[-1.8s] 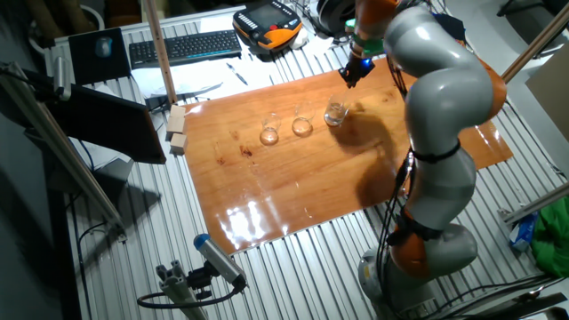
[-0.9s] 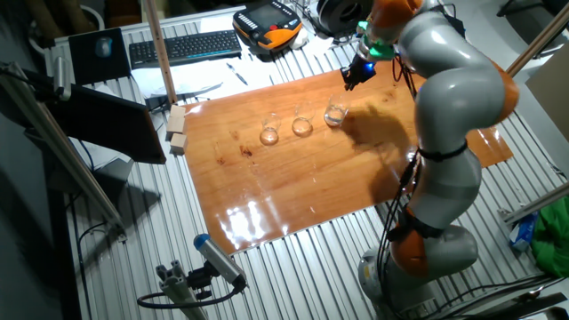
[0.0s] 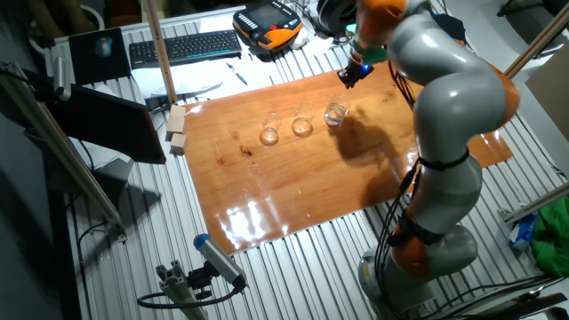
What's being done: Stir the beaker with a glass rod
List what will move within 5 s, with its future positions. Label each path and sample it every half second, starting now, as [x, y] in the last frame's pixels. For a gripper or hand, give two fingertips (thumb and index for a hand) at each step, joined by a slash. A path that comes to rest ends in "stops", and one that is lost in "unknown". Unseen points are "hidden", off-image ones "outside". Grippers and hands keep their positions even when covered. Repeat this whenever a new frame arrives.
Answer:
gripper: [346, 87]/[349, 86] [344, 90]/[347, 90] [345, 91]/[348, 91] [346, 93]/[349, 93] [348, 93]/[351, 93] [350, 91]/[352, 91] [351, 92]/[354, 92] stops

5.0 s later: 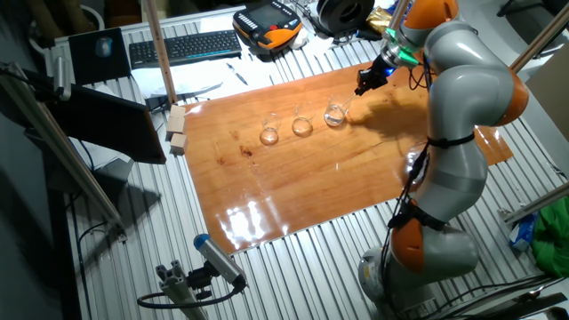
human hand: outside outside outside outside outside outside outside outside outside [182, 11]/[190, 12] [188, 27]/[196, 32]
gripper: [355, 94]/[357, 94] [356, 94]/[358, 95] [356, 94]/[359, 95] [356, 94]/[358, 95] [355, 94]/[360, 95] [356, 93]/[361, 94] [359, 87]/[365, 87] [357, 82]/[357, 82] [348, 82]/[348, 82] [342, 88]/[342, 88] [344, 88]/[344, 88]

